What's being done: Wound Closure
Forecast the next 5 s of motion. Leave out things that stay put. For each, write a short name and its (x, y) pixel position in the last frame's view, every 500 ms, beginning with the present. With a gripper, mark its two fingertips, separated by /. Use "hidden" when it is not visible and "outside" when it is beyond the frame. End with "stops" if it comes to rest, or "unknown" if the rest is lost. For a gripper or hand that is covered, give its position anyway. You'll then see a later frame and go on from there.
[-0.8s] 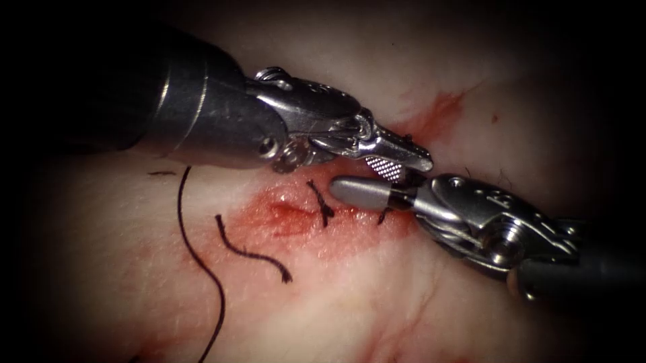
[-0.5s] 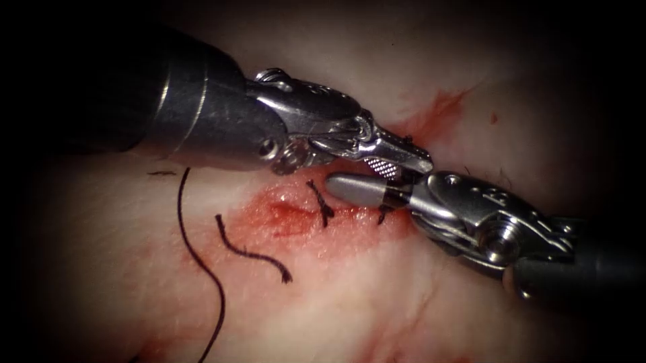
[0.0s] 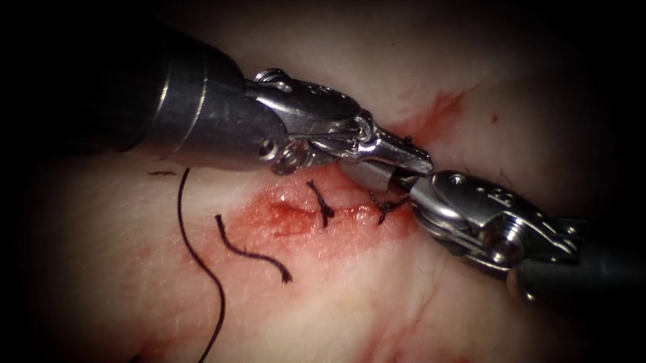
short black suture piece: (404, 163) (390, 135) (377, 106) (363, 78) (195, 67) (152, 110) (156, 79) (165, 125) (171, 162) (162, 167) (154, 172)
left gripper: (432, 165)/(429, 170) (416, 136)/(413, 141) (400, 107)/(397, 113) (385, 78)/(382, 84) (213, 70)/(210, 74) (175, 156)/(155, 106) (167, 167)/(157, 78) (154, 218)/(168, 118) (150, 249)/(179, 144) (176, 195)/(192, 115) (203, 142)/(205, 86)
right gripper: (340, 163)/(353, 151) (337, 159)/(359, 137) (335, 155)/(364, 122) (332, 150)/(369, 108) (428, 133)/(456, 90) (456, 141)/(480, 98) stops

